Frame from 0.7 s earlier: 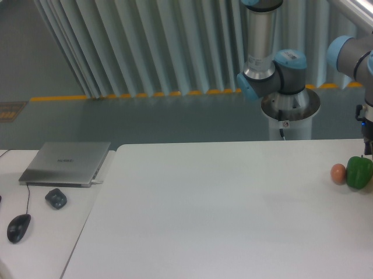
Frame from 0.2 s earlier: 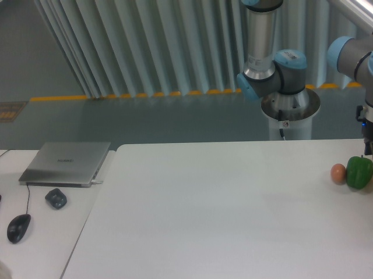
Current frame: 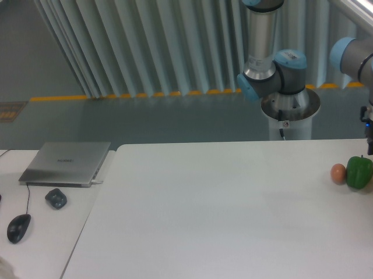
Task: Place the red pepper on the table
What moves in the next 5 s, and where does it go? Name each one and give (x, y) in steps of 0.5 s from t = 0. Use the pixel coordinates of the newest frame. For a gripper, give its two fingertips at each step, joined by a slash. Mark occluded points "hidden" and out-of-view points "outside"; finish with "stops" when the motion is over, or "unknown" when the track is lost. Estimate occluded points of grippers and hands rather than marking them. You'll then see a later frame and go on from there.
black computer mouse: (19, 228) (19, 228) (19, 228) (19, 228) (19, 228) (19, 228) (19, 228) (19, 228) (11, 218) stops
gripper: outside/(372, 155) outside outside outside outside outside outside outside outside outside outside

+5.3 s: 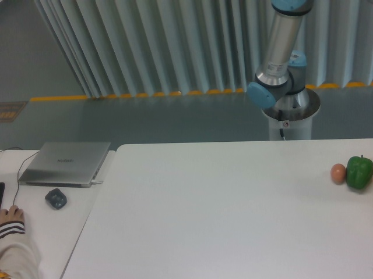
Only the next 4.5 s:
red bell pepper: hidden hidden (350, 186) (314, 201) (301, 212) (299, 215) (299, 215) (301, 211) stops
gripper: outside outside (352, 187)/(343, 183) (318, 203)/(310, 198) (304, 215)/(296, 209) (304, 217)/(295, 211) (309, 220)/(289, 206) (311, 218)/(287, 202) (325, 209)/(299, 191) (368, 193)/(351, 169)

